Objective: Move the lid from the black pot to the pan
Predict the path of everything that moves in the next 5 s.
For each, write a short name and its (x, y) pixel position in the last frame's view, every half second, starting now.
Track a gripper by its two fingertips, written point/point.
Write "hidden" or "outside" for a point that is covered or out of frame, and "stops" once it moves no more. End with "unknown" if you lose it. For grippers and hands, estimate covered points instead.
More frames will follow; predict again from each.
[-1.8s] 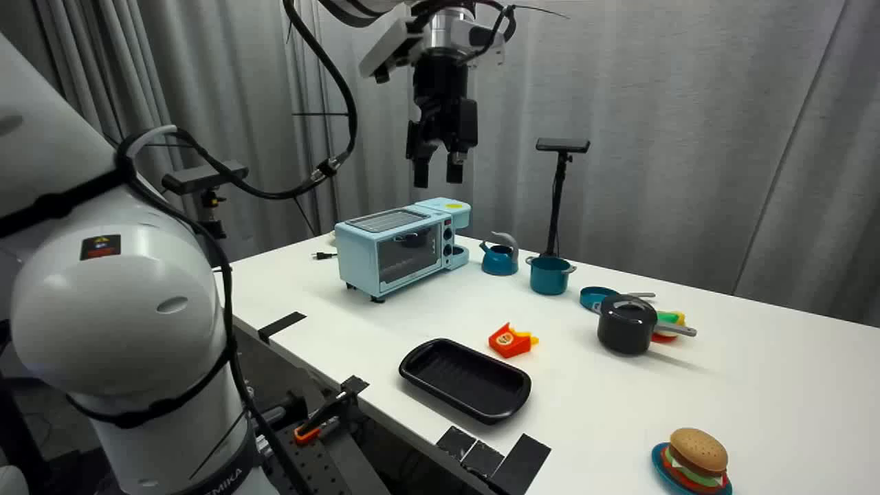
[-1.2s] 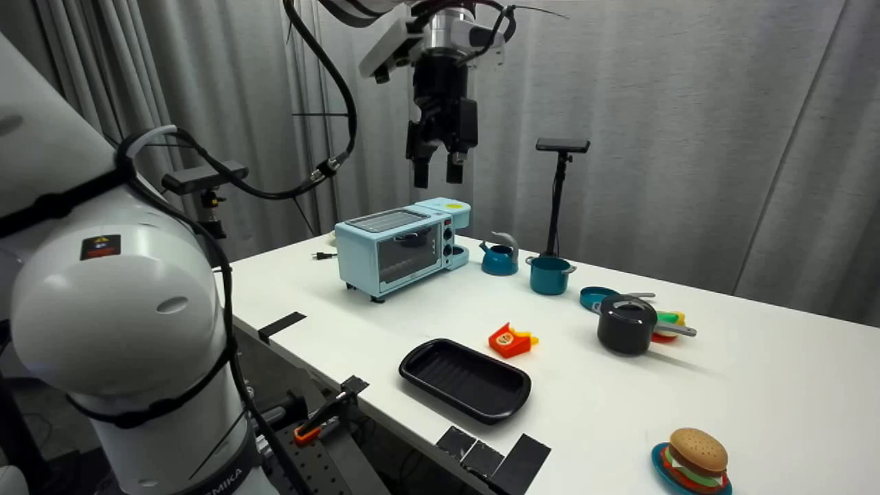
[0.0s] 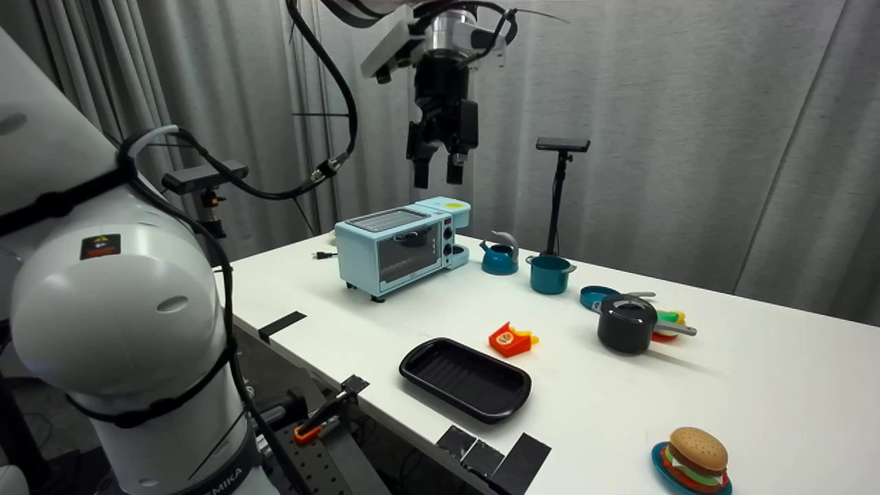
gripper: (457, 183)/(426, 188) (477, 176)/(445, 180) (498, 191)/(466, 192) (531, 219)/(503, 214) (563, 231)/(539, 222) (586, 242)/(565, 230) (577, 244)/(563, 230) (584, 247)/(568, 233) (607, 268)/(590, 253) (600, 287)/(585, 270) (604, 298)/(589, 281)

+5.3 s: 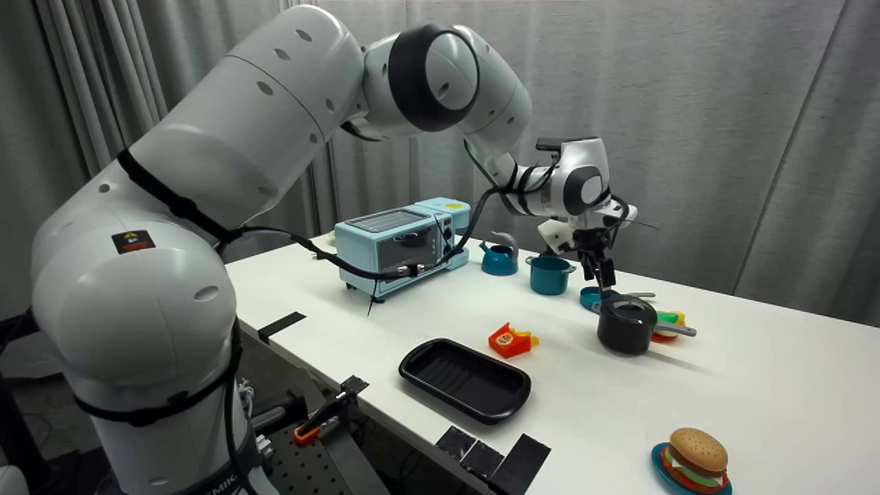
glass pot lid: (628, 309) (628, 309) (628, 309) (629, 310) (632, 310) (635, 306) (634, 290) (628, 271) (623, 260) stops
gripper: (605, 298)/(590, 281) (606, 298)/(591, 281) (625, 302)/(610, 284) (634, 310)/(618, 291) (636, 312)/(627, 301) (636, 306)/(633, 303) (636, 288)/(634, 285) (632, 266)/(630, 263) (625, 259)/(623, 256) stops

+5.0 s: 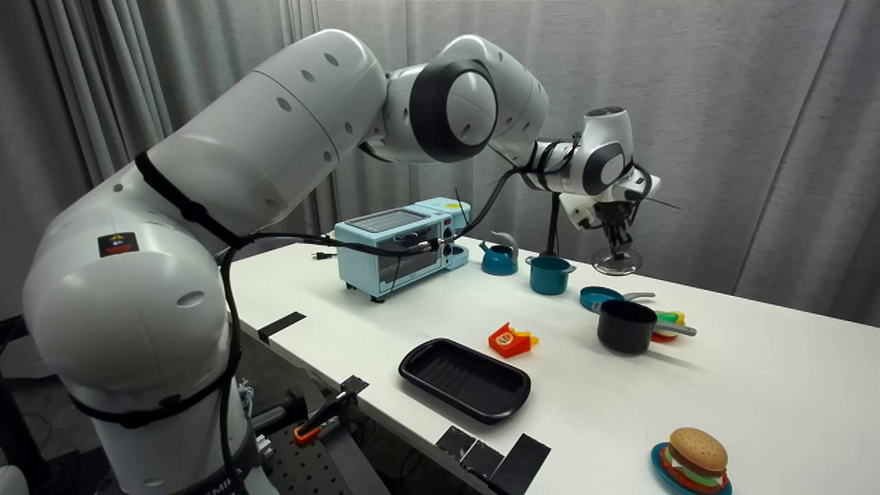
glass pot lid: (616, 261) (614, 260) (605, 264) (603, 270) (606, 278) (606, 280) (603, 285) (600, 290) (600, 291) (601, 296) (602, 301)
gripper: (619, 260)/(617, 257) (617, 258)/(615, 255) (609, 263)/(606, 260) (606, 267)/(604, 264) (610, 277)/(608, 274) (608, 279)/(605, 276) (597, 286)/(595, 283) (601, 289)/(599, 286) (604, 290)/(602, 287) (601, 287)/(600, 284) (608, 293)/(602, 279)

